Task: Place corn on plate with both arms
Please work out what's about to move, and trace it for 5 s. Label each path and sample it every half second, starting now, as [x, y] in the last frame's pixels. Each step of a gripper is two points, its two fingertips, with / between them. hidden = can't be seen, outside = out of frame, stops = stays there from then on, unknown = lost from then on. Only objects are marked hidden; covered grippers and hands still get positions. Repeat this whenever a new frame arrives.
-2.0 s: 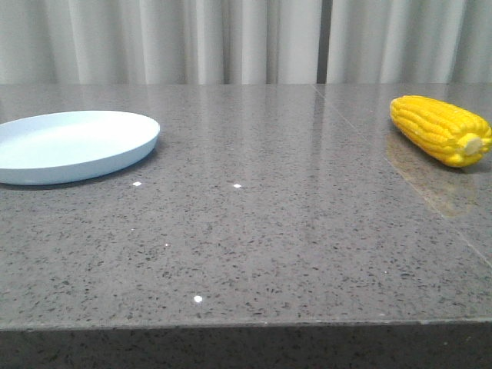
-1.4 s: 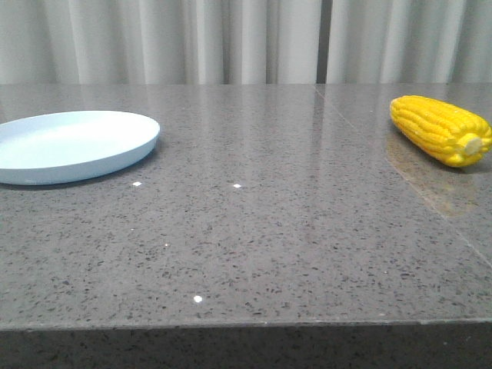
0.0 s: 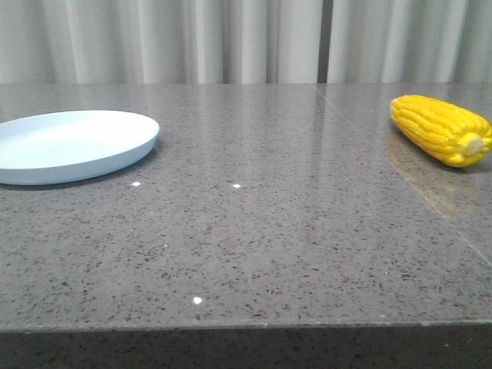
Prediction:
light blue plate: [68, 147] [68, 147] [68, 147] [68, 147] [68, 147] [68, 147] [68, 147] [81, 136] [151, 85] [221, 129] [223, 140]
robot's left gripper: outside outside outside outside outside outside outside outside [75, 63]/[76, 62] [136, 120]/[137, 119] [103, 104]/[139, 91]

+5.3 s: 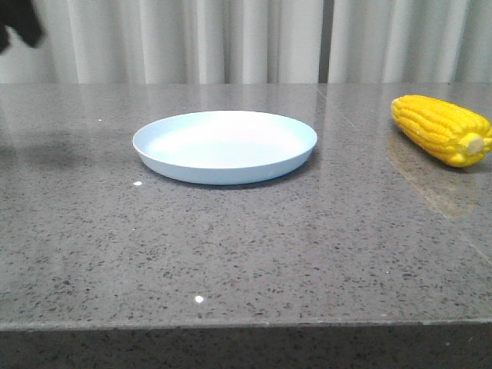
yellow corn cob: [441, 130] [441, 130] [441, 130] [441, 130] [441, 130] [441, 124] [426, 77] [322, 42] [241, 111] [240, 131] [242, 131]
robot's left gripper: [1, 32]/[30, 29] outside outside outside stops
robot's right gripper: outside outside outside outside [471, 47]/outside [399, 126]/[455, 137] [418, 77]/[455, 83] [275, 24]/[317, 33] [222, 116]/[262, 122] [215, 112]/[278, 120] outside

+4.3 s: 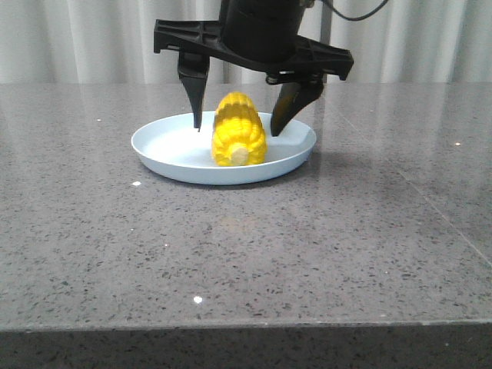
robot's right gripper: [213, 114]/[271, 123] outside/[295, 7] outside outside outside outside outside outside outside outside outside

